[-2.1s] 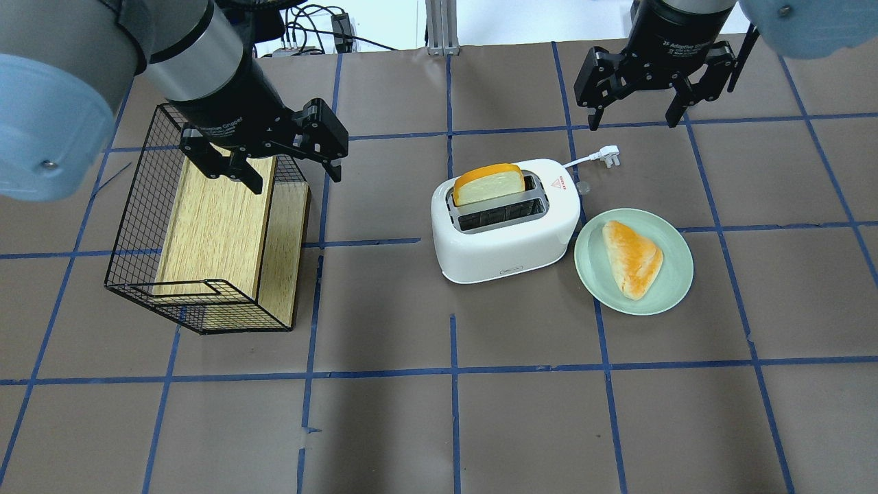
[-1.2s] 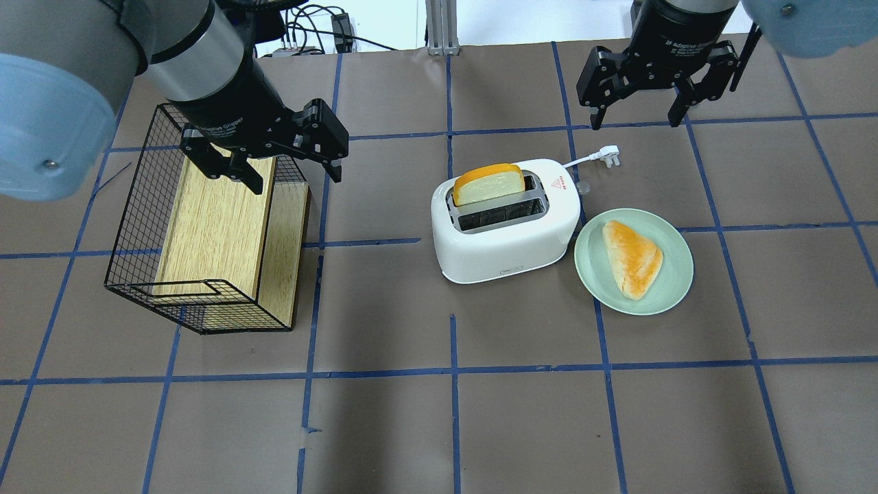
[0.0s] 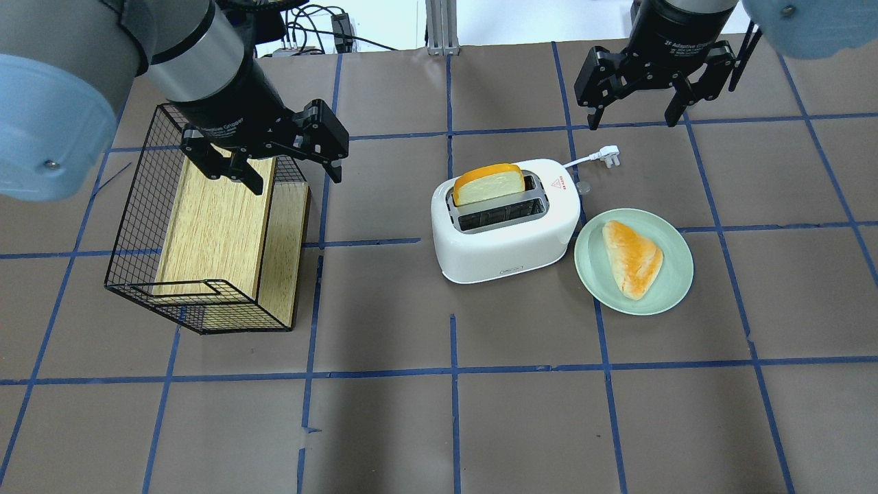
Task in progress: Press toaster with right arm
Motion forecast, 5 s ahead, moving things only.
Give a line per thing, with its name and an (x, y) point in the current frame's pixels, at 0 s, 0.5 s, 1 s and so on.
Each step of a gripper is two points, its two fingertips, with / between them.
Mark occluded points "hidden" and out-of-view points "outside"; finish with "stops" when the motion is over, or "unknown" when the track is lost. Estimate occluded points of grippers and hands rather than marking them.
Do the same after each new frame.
right gripper: (593, 129)/(669, 125) (594, 134)/(663, 124) (601, 128)/(644, 122) (612, 116)/(620, 119) (608, 121)/(613, 123) (598, 140)/(601, 143) (596, 169)/(598, 172) (591, 179)/(594, 182) (588, 186)/(590, 189) (584, 193)/(587, 196) (582, 198)/(585, 201)

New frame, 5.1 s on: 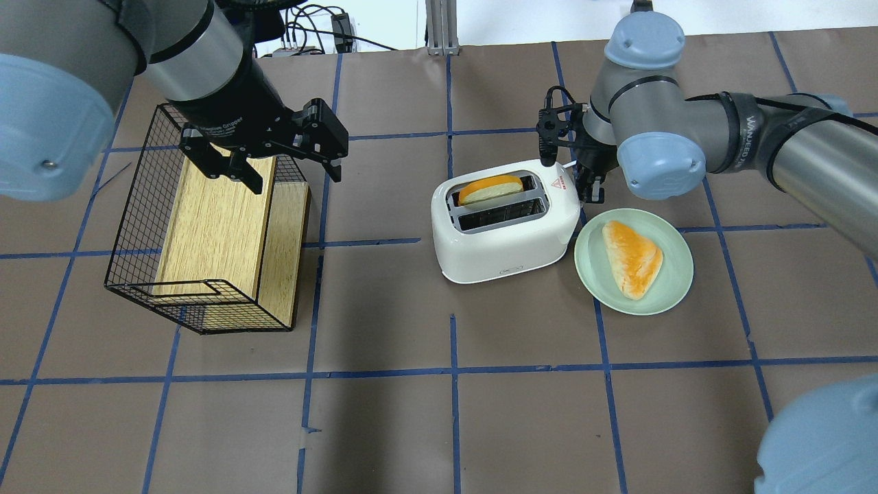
right gripper: (582, 199)/(584, 202) (582, 201)/(584, 204) (582, 194)/(585, 196) (589, 168)/(592, 171) (601, 146)/(604, 150) (611, 141)/(616, 144) (624, 133)/(630, 137) (627, 133)/(639, 135) (626, 136)/(646, 136) (604, 131)/(664, 130) (592, 127)/(671, 129)

